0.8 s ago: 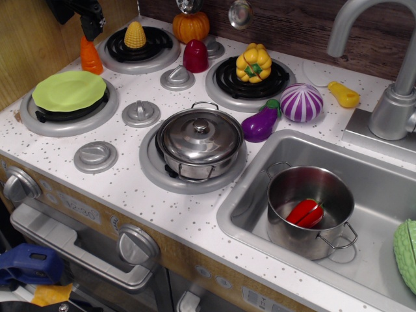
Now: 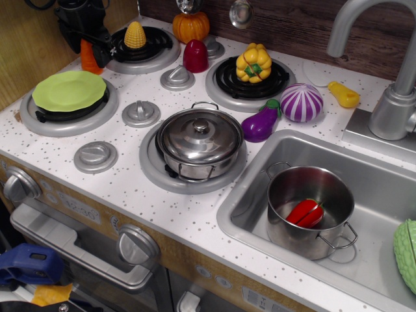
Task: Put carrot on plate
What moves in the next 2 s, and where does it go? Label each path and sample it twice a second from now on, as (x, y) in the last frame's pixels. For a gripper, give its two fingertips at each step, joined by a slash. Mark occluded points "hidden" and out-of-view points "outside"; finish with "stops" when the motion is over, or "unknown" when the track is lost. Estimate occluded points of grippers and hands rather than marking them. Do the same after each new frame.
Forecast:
orange toy carrot: (90, 57) (87, 54) (79, 49) (69, 50) (70, 68)
black robot gripper: (77, 52)/(102, 68) (78, 54)/(95, 64) (70, 47)/(86, 58) (58, 48)/(78, 58) (57, 66)/(80, 75)

